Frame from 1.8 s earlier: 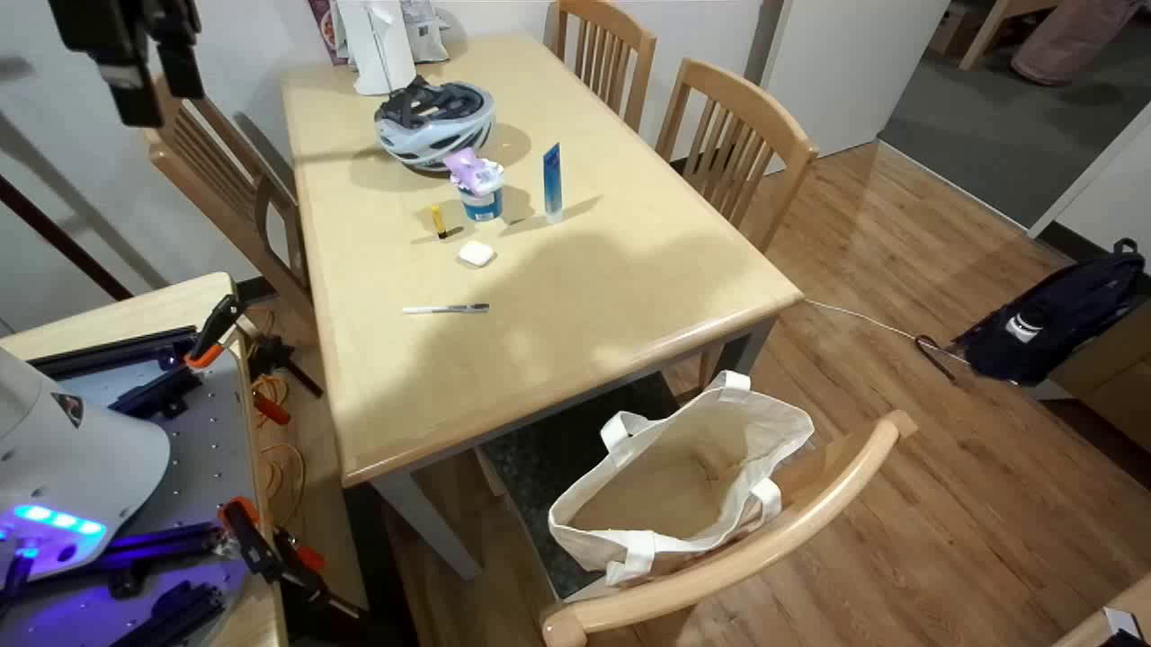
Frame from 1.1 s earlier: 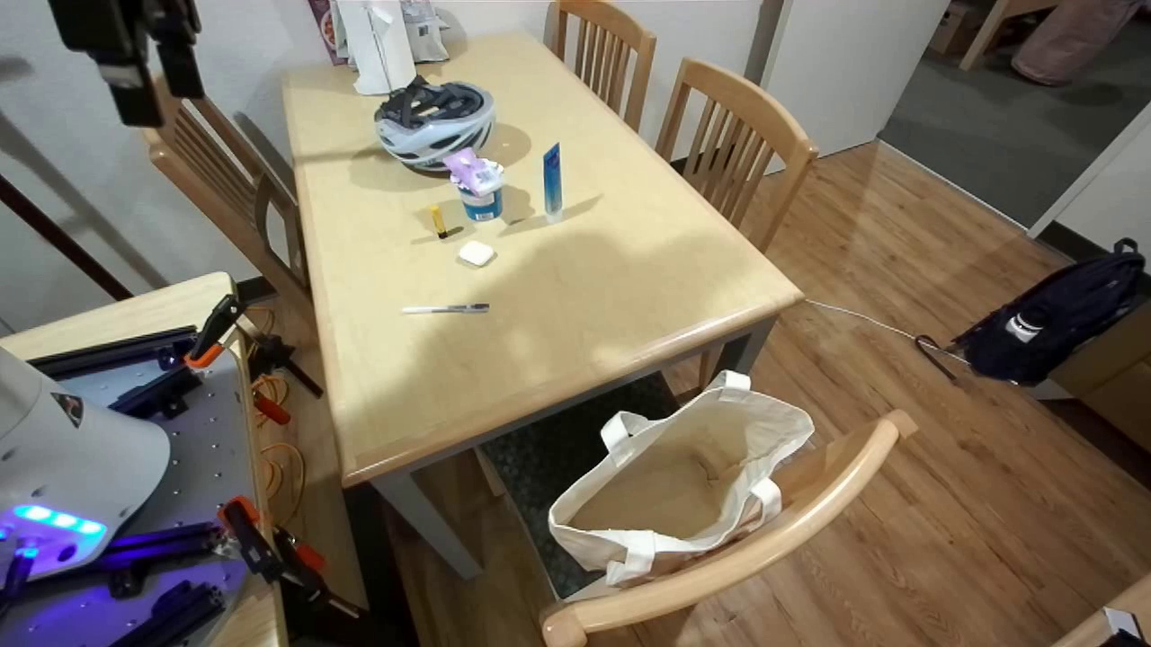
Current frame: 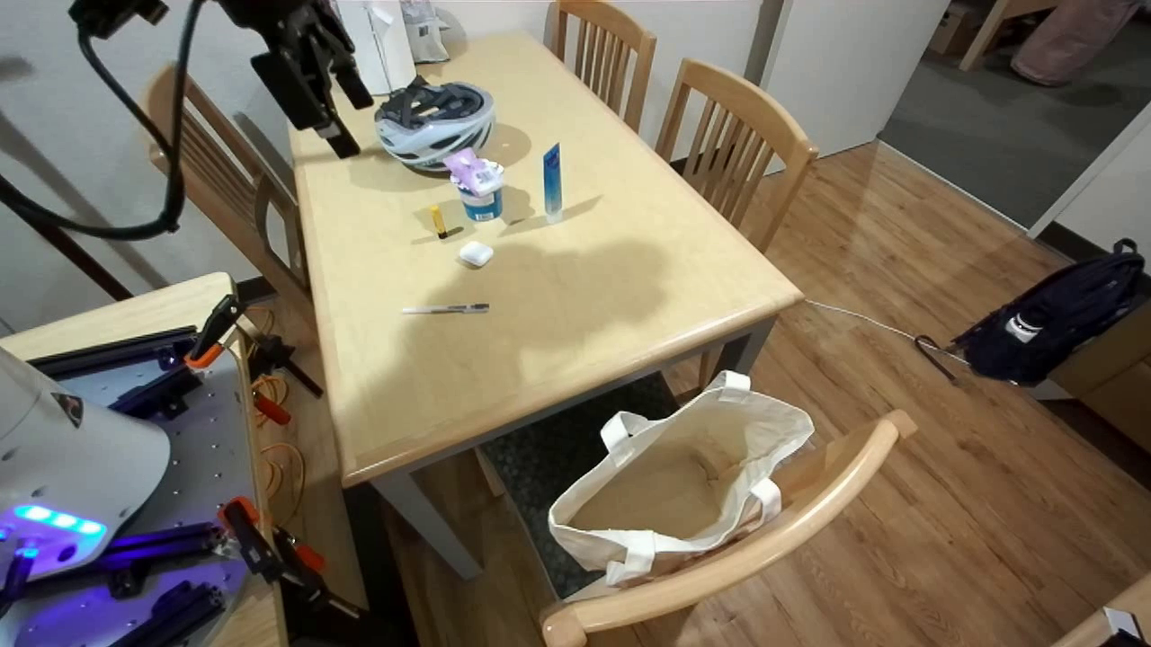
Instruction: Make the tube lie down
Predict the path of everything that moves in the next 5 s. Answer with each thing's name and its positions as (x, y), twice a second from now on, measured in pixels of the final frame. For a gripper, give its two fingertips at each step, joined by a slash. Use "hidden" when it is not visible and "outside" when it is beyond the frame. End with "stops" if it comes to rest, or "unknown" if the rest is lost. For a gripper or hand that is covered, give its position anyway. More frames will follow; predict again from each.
gripper: (352, 152)/(367, 108) (426, 96)/(430, 44) (439, 95)/(433, 47) (469, 87)/(452, 44) (448, 108)/(421, 73) (448, 102)/(414, 71) (479, 118)/(436, 100) (494, 121)/(448, 114) (517, 116)/(469, 104) (522, 119)/(475, 106) (543, 132)/(494, 124)

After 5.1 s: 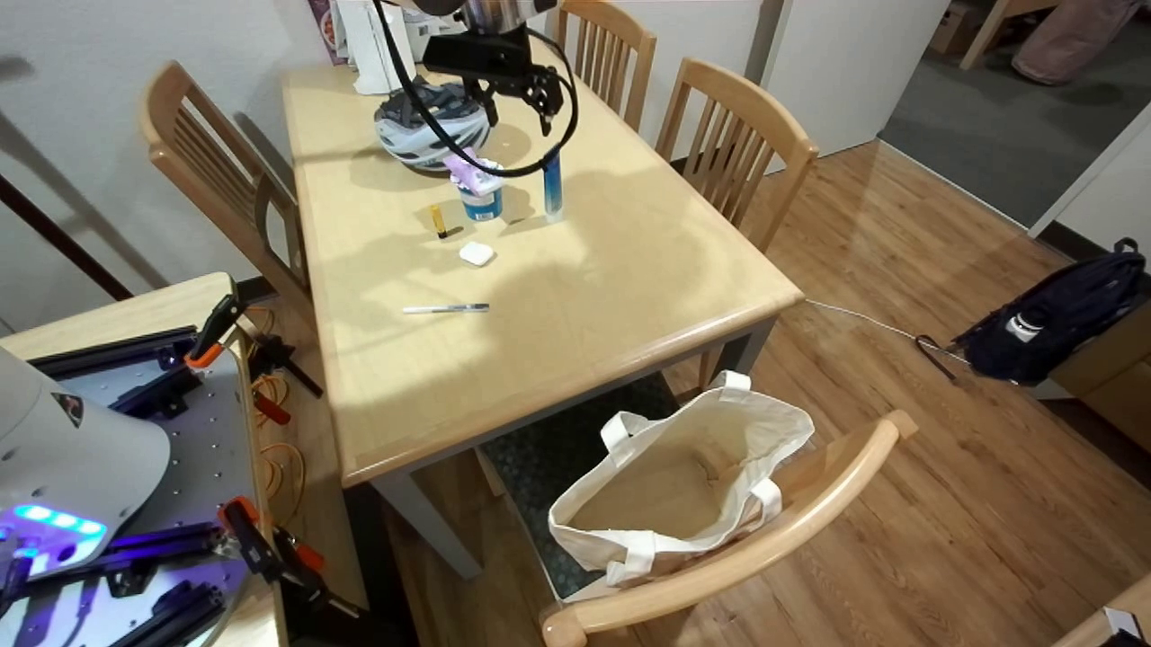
gripper: (545, 133)/(497, 124) (560, 135)/(510, 133) (530, 155)/(482, 152) (517, 167)/(472, 163) (514, 155)/(468, 156) (597, 79)/(544, 87) (594, 84)/(542, 91) (587, 126)/(536, 121) (599, 116)/(546, 107) (593, 103)/(540, 89) (582, 108)/(531, 94)

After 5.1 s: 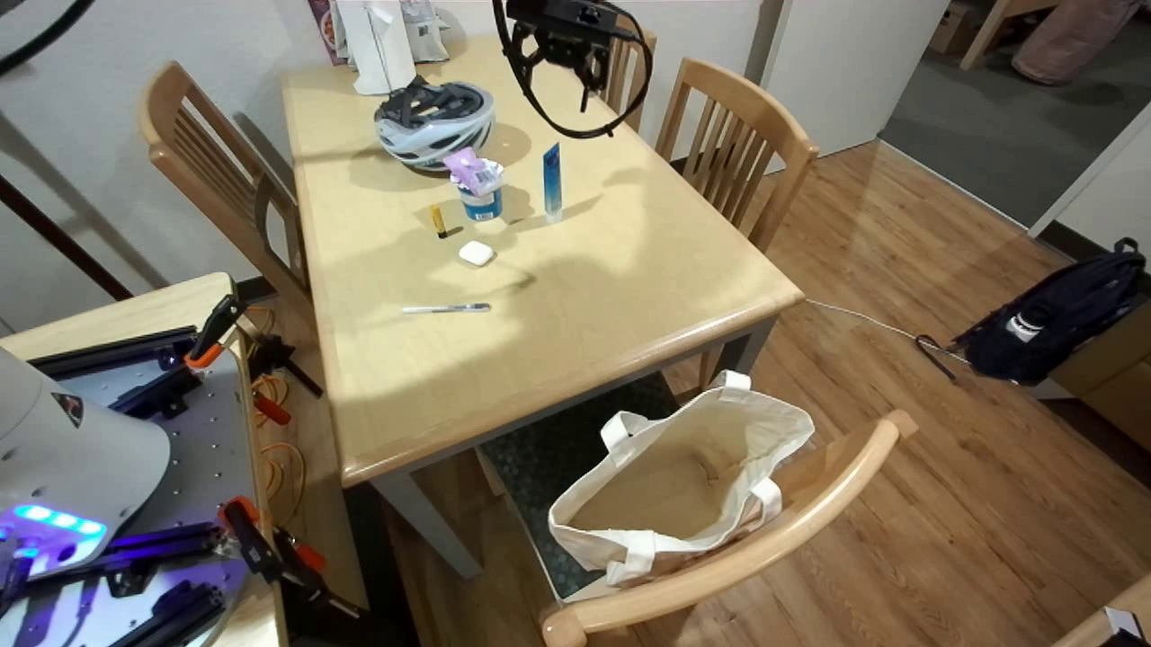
blue tube: (552, 183) (552, 183) (551, 183) (549, 183) (547, 183) (548, 172) (563, 166) (560, 177) (556, 215) (570, 222) (574, 226)
gripper: (582, 109)/(530, 94) (584, 115)/(535, 102) (572, 131)/(528, 122) (565, 151)/(529, 141) (551, 170)/(535, 165) (547, 162)/(544, 161) (562, 161)/(560, 159) (560, 173)/(559, 170) (560, 238)/(559, 235) (564, 237)/(558, 223) (579, 216)/(557, 191)

